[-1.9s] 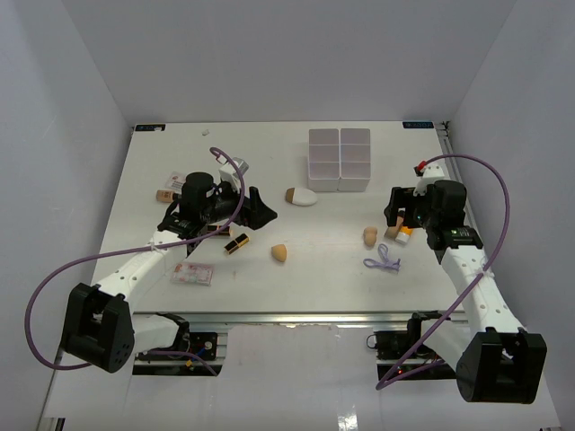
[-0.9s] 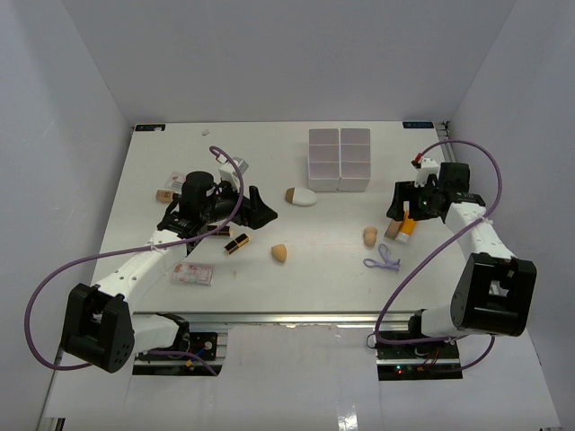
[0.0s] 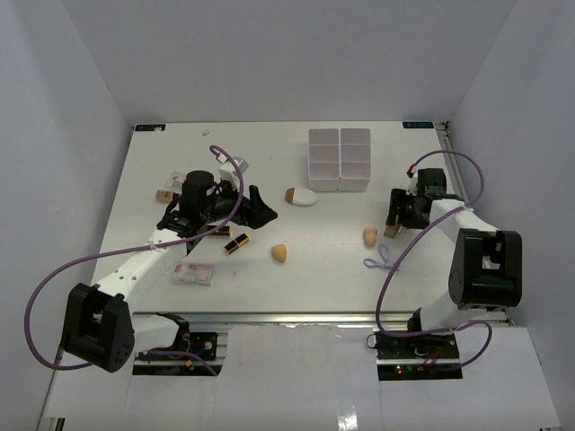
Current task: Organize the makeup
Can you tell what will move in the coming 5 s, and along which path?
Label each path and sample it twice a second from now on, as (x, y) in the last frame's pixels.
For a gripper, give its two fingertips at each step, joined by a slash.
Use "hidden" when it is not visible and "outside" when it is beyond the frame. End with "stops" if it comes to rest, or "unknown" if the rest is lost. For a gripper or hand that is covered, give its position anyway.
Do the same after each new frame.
beige foundation bottle with black cap: (395, 224) (395, 224) (395, 224) (395, 222) (379, 190) (355, 163) (352, 163) (353, 164) (353, 170) stops
robot's left gripper: (258, 206)/(277, 214) (258, 205)/(277, 214) (258, 205)/(277, 214) (258, 206)/(277, 214) (258, 206)/(277, 215) (256, 206)/(276, 214) (254, 208)/(274, 216) (254, 208)/(274, 216) (253, 208)/(273, 216) (253, 209)/(273, 217) (244, 219)/(263, 220)
robot's right gripper: (387, 224)/(407, 226) (386, 220)/(407, 219) (386, 223)/(403, 222) (387, 226)/(398, 225) (378, 197)/(387, 192) (357, 172)/(361, 162) (356, 169)/(358, 159) (357, 171)/(359, 161) (352, 176)/(356, 159) (355, 169)/(363, 151) (357, 229)/(363, 213)

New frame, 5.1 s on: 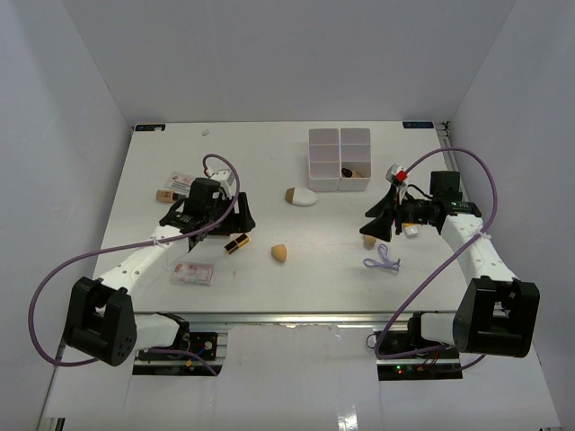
tan foundation bottle with pump top: (170, 197) (170, 197) (172, 197) (172, 197) (179, 210) (230, 215) (296, 215) (329, 207) (338, 203) (341, 202) (341, 199)
robot's left gripper: (231, 224)/(254, 223) (172, 212)/(188, 193) (162, 205)/(168, 184) (163, 205)/(168, 188) (167, 210)/(171, 199) (215, 208)/(221, 198) (297, 207)/(304, 201) (330, 201)/(337, 195) (335, 198)/(340, 190) (338, 199)/(343, 191) (339, 198)/(344, 189)
robot's right gripper: (359, 229)/(365, 214) (359, 233)/(365, 216) (360, 234)/(366, 217) (361, 234)/(367, 217) (363, 232)/(370, 216) (354, 252)/(355, 231) (338, 220)/(347, 205) (334, 208)/(351, 199) (333, 211)/(350, 201) (329, 208)/(343, 201) (330, 201)/(343, 194)

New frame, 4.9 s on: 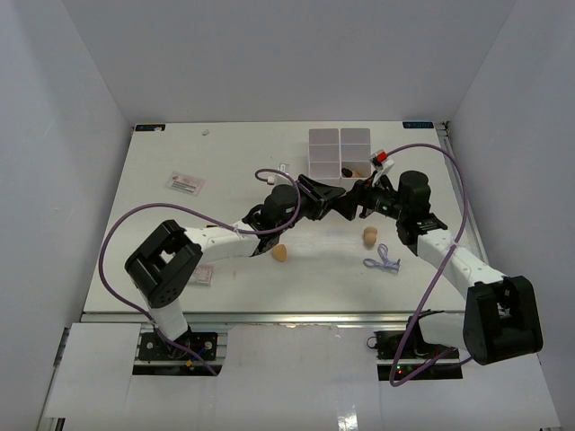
tan foundation bottle with pump top: (341, 199) hidden (344, 195) (352, 178) (361, 165) (363, 167) (363, 170) stops
robot's left gripper: (339, 198)/(344, 189) (339, 196)/(343, 186) (337, 199)/(345, 182) (291, 179)/(305, 165) (247, 193)/(272, 199) (241, 193)/(267, 202) stops
robot's right gripper: (329, 202)/(342, 195) (332, 197)/(340, 192) (335, 198)/(343, 193) (347, 194)/(356, 187) (360, 166)/(369, 159) (364, 176)/(372, 168) (362, 176)/(376, 163) (359, 171)/(376, 156) (376, 155)/(388, 146) (387, 190)/(391, 189) (379, 176)/(381, 176)

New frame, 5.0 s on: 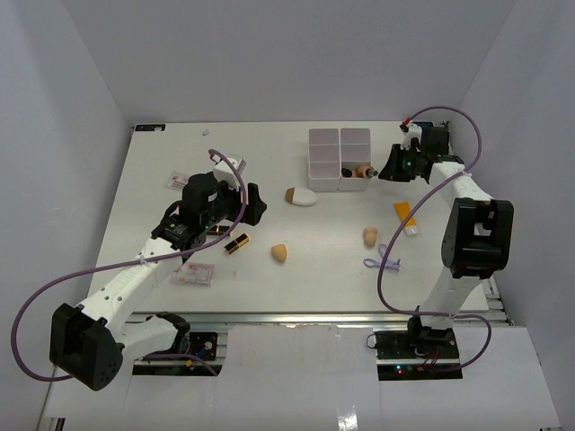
orange teardrop makeup sponge: (279, 252) (279, 252) (279, 252) (279, 252) (280, 253) (280, 253) (287, 249) (307, 231) (322, 223) (334, 224) (341, 221)
robot's left gripper: (240, 196)/(266, 205) (240, 197)/(266, 206) (240, 197)/(266, 206) (240, 198)/(266, 207) (256, 209)/(278, 219) (267, 255)/(288, 253) (275, 249)/(287, 246) (285, 244)/(288, 244) (325, 216)/(327, 217) (335, 225)/(337, 226) (339, 222)/(341, 223)
robot's right gripper: (379, 176)/(381, 176) (371, 177)/(373, 177) (367, 166)/(369, 167) (363, 164)/(365, 164) (362, 198)/(366, 192) (364, 231)/(370, 214) (373, 231)/(380, 216) (372, 236)/(378, 218) (354, 235)/(350, 215) (347, 225)/(342, 209) (342, 224)/(339, 215)

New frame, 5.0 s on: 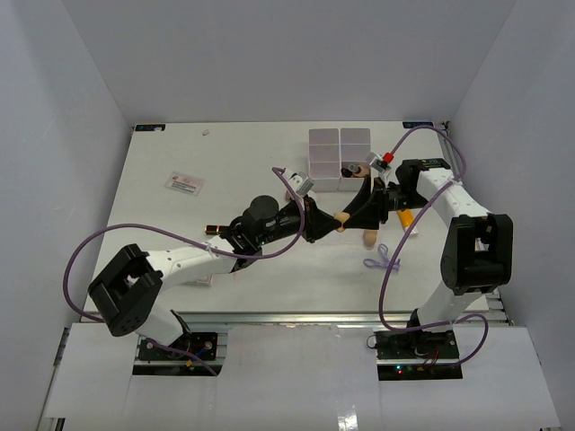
orange teardrop makeup sponge: (341, 221) (341, 221) (341, 221) (338, 223) (336, 221) (332, 197) (322, 170) (325, 172) (327, 175) stops
robot's left gripper: (339, 222)/(341, 223) (339, 221)/(341, 222) (339, 221)/(340, 222) (336, 223)/(338, 224) (325, 216)/(340, 229) (288, 187)/(313, 207) (245, 204)/(271, 216) (244, 203)/(270, 216) (244, 203)/(270, 216) (250, 206)/(274, 221) (251, 207)/(275, 223)
robot's right gripper: (342, 224)/(339, 215) (340, 223)/(338, 219) (340, 225)/(337, 217) (339, 224)/(337, 219) (339, 223)/(338, 221) (334, 204)/(335, 202) (322, 167)/(323, 165) (325, 175)/(330, 163) (323, 171)/(333, 150) (364, 222)/(381, 211) (368, 235)/(380, 233)

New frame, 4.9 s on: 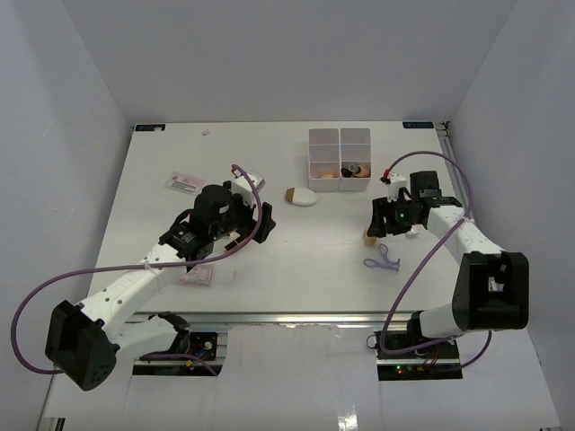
beige gourd-shaped makeup sponge: (370, 236) (371, 235) (373, 234) (358, 201) (326, 165) (321, 170) stops
robot's left gripper: (251, 207)/(275, 223) (251, 207)/(275, 223) (251, 207)/(275, 223) (250, 207)/(274, 223) (248, 207)/(272, 222) (247, 207)/(271, 222) (246, 208)/(271, 223) (256, 216)/(278, 232) (261, 226)/(282, 241) (255, 220)/(277, 234) (254, 218)/(276, 232)
robot's right gripper: (368, 234)/(382, 231) (366, 233)/(377, 232) (372, 231)/(374, 231) (350, 195)/(350, 194) (326, 164)/(326, 163) (322, 176)/(326, 167) (321, 177)/(329, 161) (350, 220)/(356, 201) (369, 237)/(376, 222) (373, 239)/(386, 226) (382, 230)/(401, 222)

